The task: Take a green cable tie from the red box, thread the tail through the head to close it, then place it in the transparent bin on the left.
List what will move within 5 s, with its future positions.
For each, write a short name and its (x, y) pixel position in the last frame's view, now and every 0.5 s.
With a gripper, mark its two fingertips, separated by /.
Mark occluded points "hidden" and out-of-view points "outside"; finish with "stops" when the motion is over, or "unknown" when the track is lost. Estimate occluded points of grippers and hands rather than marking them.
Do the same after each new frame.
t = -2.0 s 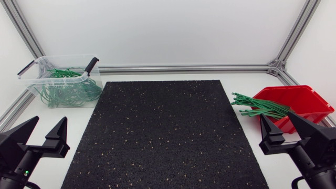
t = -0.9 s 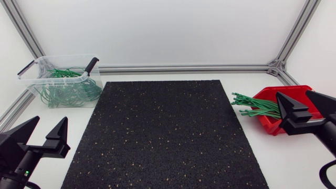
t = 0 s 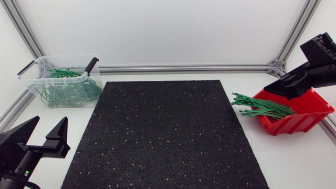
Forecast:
green cable tie: (270, 112) (270, 112) (270, 112) (270, 112) (272, 115) (272, 114) (271, 114) hidden hidden hidden (224, 147)
robot's right gripper: (261, 90)/(280, 79) (262, 107)/(270, 88) (262, 132)/(260, 116) (256, 126)/(255, 113) (256, 126)/(256, 119) (257, 120)/(257, 117) (259, 119)/(258, 117) (259, 117)/(259, 117) (264, 100)/(264, 100) (255, 93)/(255, 93) (216, 121)/(216, 121)

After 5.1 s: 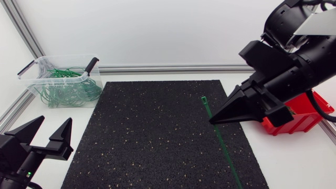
green cable tie: (224, 147) (192, 153) (175, 152) (172, 148) (172, 146) (172, 141) (172, 137) (172, 132) stops
robot's left gripper: (45, 117)/(75, 119) (46, 116)/(75, 119) (57, 104)/(80, 109) (72, 88)/(83, 88) (102, 89)/(109, 93) (139, 92)/(143, 103) (165, 87)/(170, 97) (169, 91)/(174, 97) (175, 88)/(177, 90) stops
robot's right gripper: (209, 123)/(209, 123) (180, 129)/(180, 129) (164, 128)/(164, 128) (162, 123)/(162, 123) (162, 117)/(162, 117) (163, 114)/(163, 114) (167, 105)/(167, 105) (166, 102)/(166, 102) (166, 100)/(166, 100) (168, 99)/(168, 99) (169, 97)/(169, 97)

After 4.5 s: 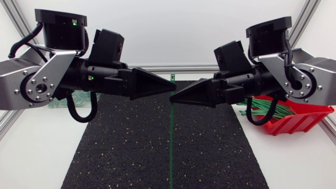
green cable tie: (172, 131) (170, 131) (169, 131) (167, 131) (153, 125) (150, 114) (148, 111) (144, 110) (143, 114) (142, 116) (141, 117)
robot's left gripper: (175, 88)/(177, 90) (176, 88)/(176, 89) (176, 89)/(176, 89) (175, 89)/(175, 89) (156, 81)/(156, 81) (152, 71)/(152, 71) (149, 67)/(149, 67) (145, 69)/(145, 68) (142, 68)/(142, 68) stops
robot's right gripper: (168, 99)/(168, 99) (169, 97)/(169, 97) (168, 100)/(168, 100) (167, 101)/(167, 101) (174, 111)/(175, 101) (184, 112)/(194, 91) (184, 97)/(192, 69) (178, 107)/(170, 82) (159, 104)/(147, 82) (153, 126)/(138, 109) (147, 150)/(130, 137)

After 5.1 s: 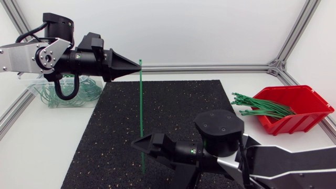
green cable tie: (141, 117) (142, 118) (142, 118) (144, 119) (148, 119) (148, 128) (146, 139) (141, 145) (134, 148) (145, 141) (154, 138)
robot's left gripper: (142, 70)/(142, 69) (143, 71)/(143, 70) (143, 71)/(143, 71) (144, 71)/(144, 71) (142, 73)/(142, 72) (142, 82)/(142, 82) (143, 98)/(143, 98) (144, 103)/(144, 103) (143, 105)/(143, 105) (150, 109)/(150, 110) (154, 104)/(155, 104)
robot's right gripper: (147, 154)/(130, 143) (147, 164)/(132, 156) (143, 160)/(138, 157) (141, 159)/(141, 159) (140, 157)/(140, 157) (144, 159)/(144, 159) (139, 171)/(139, 171) (126, 181)/(126, 181) (112, 156)/(112, 156) (124, 126)/(124, 126) (137, 109)/(137, 109)

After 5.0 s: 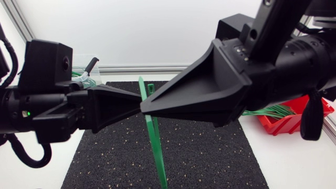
green cable tie: (154, 138) (152, 133) (150, 132) (147, 134) (146, 136) (147, 137) (146, 137) (144, 137) (142, 136) (149, 132) (154, 128)
robot's left gripper: (154, 104)/(155, 104) (150, 101)/(150, 101) (144, 101)/(144, 101) (142, 108)/(142, 108) (142, 110)/(142, 110) (143, 107)/(143, 107) (146, 116)/(146, 116) (139, 107)/(140, 108) (138, 114)/(138, 115) (151, 108)/(151, 109) (153, 107)/(154, 107)
robot's right gripper: (137, 109)/(137, 109) (140, 117)/(140, 117) (136, 117)/(136, 117) (134, 114)/(134, 114) (134, 113)/(134, 113) (136, 113)/(136, 113) (134, 112)/(134, 112) (137, 113)/(137, 113) (137, 118)/(137, 118) (137, 116)/(137, 116) (144, 108)/(144, 108)

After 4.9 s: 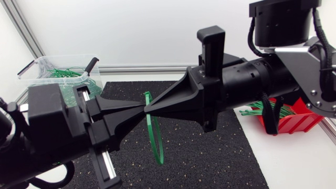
green cable tie: (154, 129) (152, 125) (149, 121) (147, 120) (147, 122) (147, 125) (146, 125) (148, 126) (149, 128) (151, 130) (152, 132)
robot's left gripper: (154, 108)/(154, 108) (148, 101)/(148, 102) (138, 88)/(139, 88) (144, 96)/(144, 96) (146, 103)/(146, 103) (145, 106)/(145, 106) (141, 101)/(141, 101) (145, 104)/(145, 104) (146, 106)/(146, 106) (148, 109)/(148, 109) (149, 112)/(149, 112)
robot's right gripper: (143, 110)/(143, 110) (149, 105)/(149, 105) (146, 108)/(146, 108) (139, 110)/(139, 110) (139, 109)/(139, 109) (139, 109)/(139, 109) (139, 109)/(139, 109) (139, 109)/(139, 109) (139, 110)/(139, 110) (142, 104)/(142, 104) (136, 108)/(136, 109)

